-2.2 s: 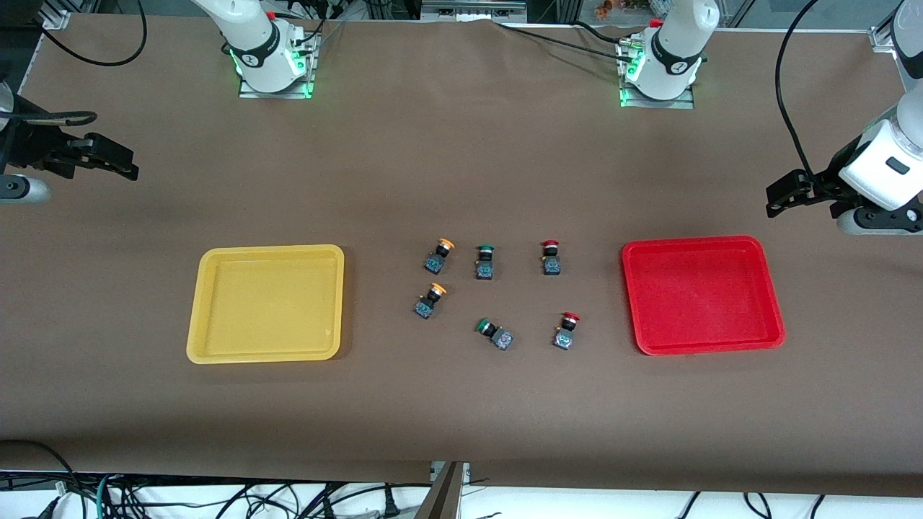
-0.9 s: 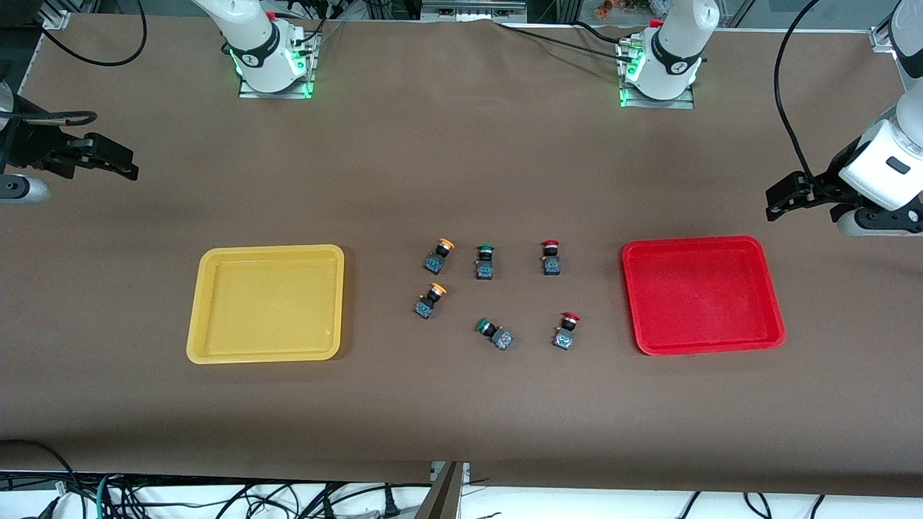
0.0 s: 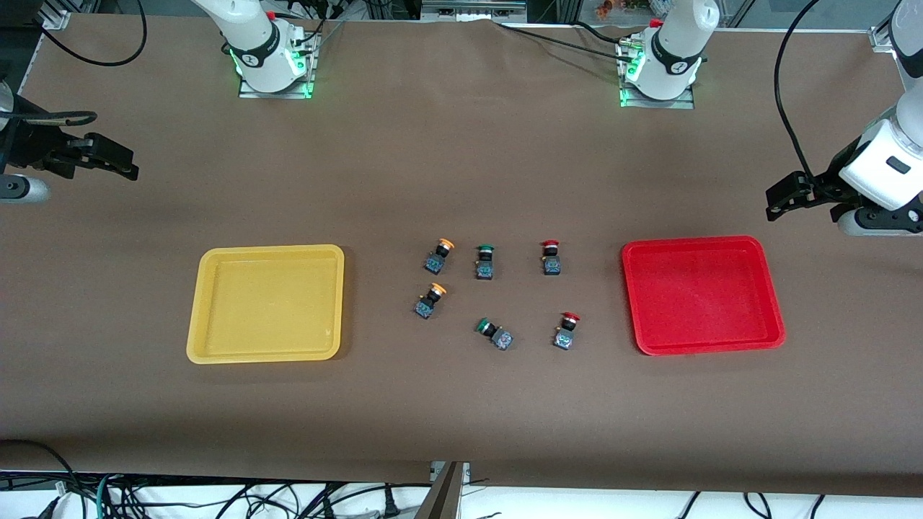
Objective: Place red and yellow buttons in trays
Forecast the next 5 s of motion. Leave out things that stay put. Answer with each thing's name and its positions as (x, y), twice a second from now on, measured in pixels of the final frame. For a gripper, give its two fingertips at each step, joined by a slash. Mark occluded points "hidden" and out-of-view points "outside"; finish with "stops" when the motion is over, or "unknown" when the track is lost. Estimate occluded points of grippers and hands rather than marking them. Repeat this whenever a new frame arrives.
yellow push button: (438, 257) (438, 257) (438, 257) (438, 257) (438, 257) (438, 257) (438, 257) (438, 257) (437, 257) (320, 278) (257, 292)
robot's left gripper: (770, 215)/(829, 215) (770, 215)/(829, 215) (743, 225)/(798, 227) (643, 237)/(689, 247) (587, 270)/(623, 289) (566, 302)/(598, 328) (561, 317)/(590, 344) (560, 324)/(577, 340) (563, 330)/(577, 343) (593, 299)/(607, 313) (645, 274)/(660, 289)
robot's right gripper: (76, 173)/(134, 175) (102, 193)/(157, 193) (146, 228)/(197, 226) (224, 267)/(270, 271) (329, 259)/(370, 271) (395, 255)/(430, 271) (415, 259)/(448, 276) (426, 261)/(448, 272) (423, 265)/(438, 272) (308, 284)/(325, 288) (244, 298)/(260, 302)

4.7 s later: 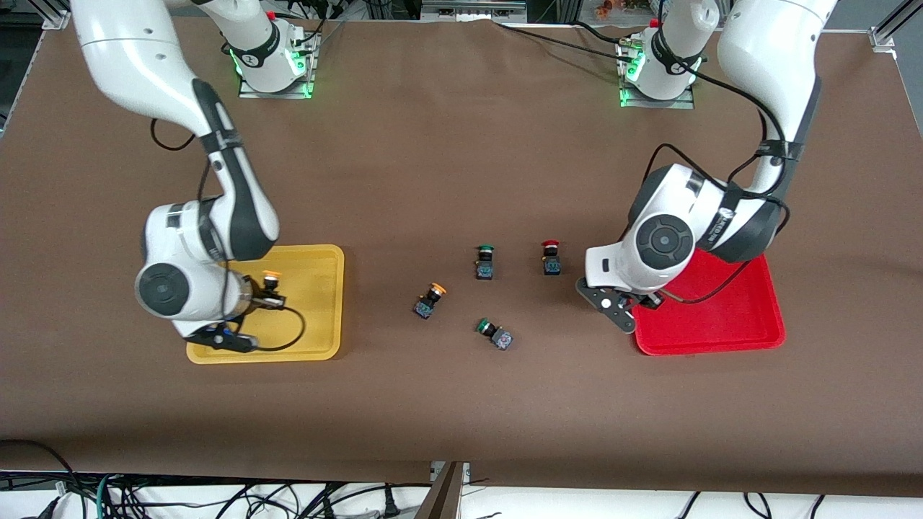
yellow push button: (430, 300) (430, 300) (430, 300) (430, 300) (430, 300) (430, 300) (419, 301) (369, 300) (310, 297) (299, 297) (300, 297)
robot's left gripper: (614, 281)/(630, 294) (678, 276)/(690, 291) (675, 282)/(685, 296) (669, 270)/(693, 303) (599, 246)/(631, 269) (538, 249)/(572, 265) (533, 252)/(561, 266) (545, 259)/(562, 268) (608, 248)/(627, 257) (722, 291)/(738, 306) (706, 295)/(725, 316)
robot's right gripper: (260, 296)/(277, 300) (246, 296)/(262, 300) (232, 301)/(261, 307) (292, 297)/(329, 313) (383, 296)/(416, 314) (412, 294)/(442, 311) (412, 303)/(427, 311) (326, 310)/(344, 315) (287, 303)/(305, 306) (288, 298)/(306, 299) (247, 296)/(289, 299)

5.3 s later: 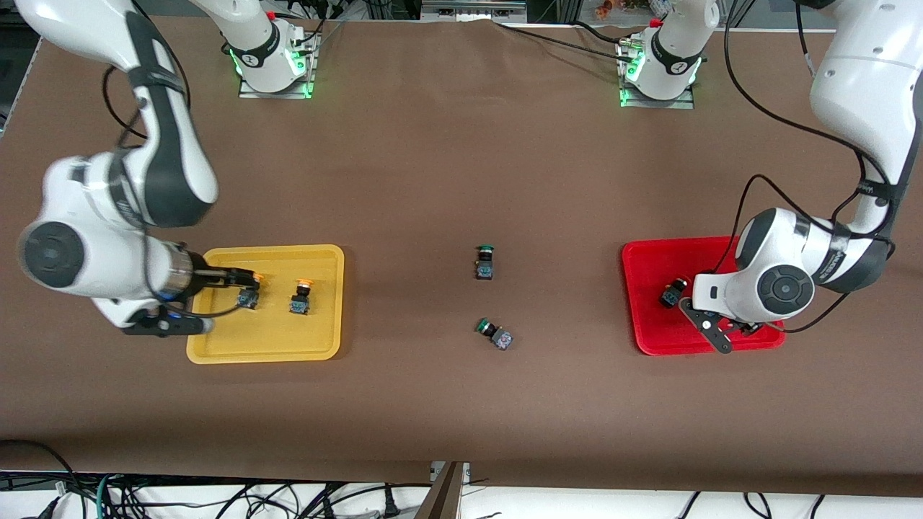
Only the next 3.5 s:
robot's left gripper: (703, 288)/(732, 319) (687, 245)/(730, 270) (720, 215)/(780, 231) (759, 239)/(820, 247) (772, 229)/(834, 235) (767, 218)/(826, 220) (754, 194)/(812, 197) (737, 189)/(795, 194)
robot's right gripper: (201, 281)/(247, 281) (137, 244)/(188, 244) (93, 193)/(150, 194) (72, 165)/(132, 167) stops

